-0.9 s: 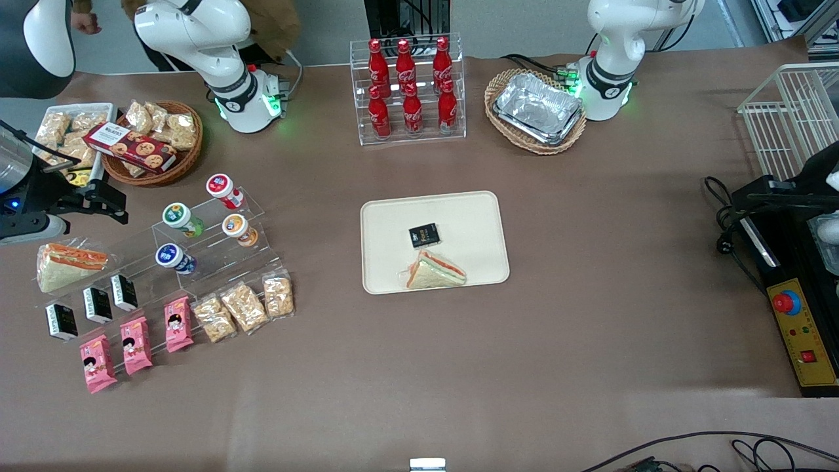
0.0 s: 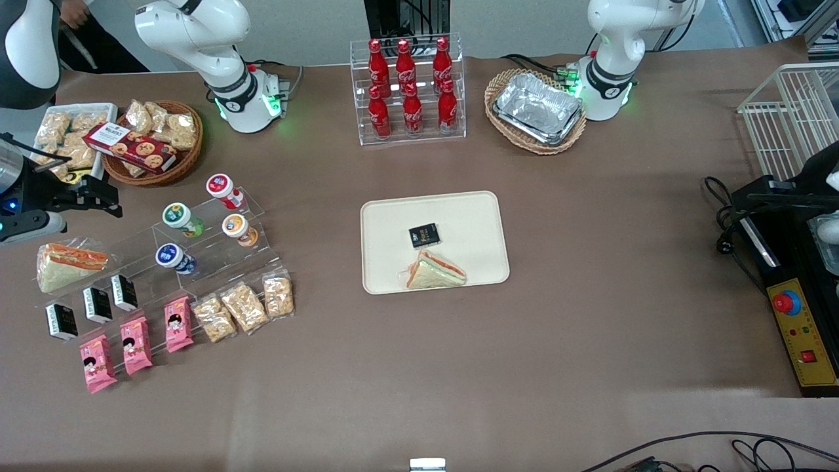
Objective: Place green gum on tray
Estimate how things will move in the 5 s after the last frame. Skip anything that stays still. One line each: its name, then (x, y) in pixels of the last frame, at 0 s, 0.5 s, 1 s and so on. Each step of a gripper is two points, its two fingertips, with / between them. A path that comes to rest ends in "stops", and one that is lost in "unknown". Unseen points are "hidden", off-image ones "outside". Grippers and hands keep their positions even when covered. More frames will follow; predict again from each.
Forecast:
green gum bottle: (182, 219) (182, 219) (182, 219) (182, 219) (182, 219) (180, 220) (177, 220) (161, 215) (147, 190) (213, 166) (273, 179)
gripper: (70, 227)/(120, 213) (92, 217)/(138, 201) (129, 224)/(170, 209) (148, 234)/(187, 220) (153, 233)/(190, 219) (155, 232)/(188, 219) (162, 231)/(184, 222) (144, 224)/(167, 216) (116, 197)/(143, 188) (188, 169)/(215, 165) (288, 169)/(314, 171)

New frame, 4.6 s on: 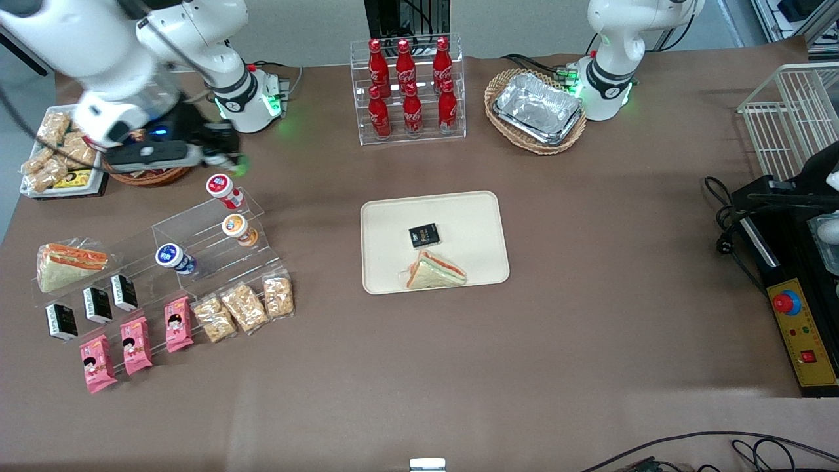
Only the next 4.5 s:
green gum bottle: (232, 161) (283, 183) (334, 206) (378, 224) hidden hidden hidden hidden hidden (376, 220)
gripper: (211, 163)/(238, 161) (307, 177)/(331, 180) (357, 209)/(377, 214) (365, 225)/(384, 230) (368, 225)/(387, 230) (365, 221)/(395, 230) (360, 222)/(392, 229) (331, 200)/(368, 203) (278, 173)/(325, 171) (150, 215)/(200, 204)

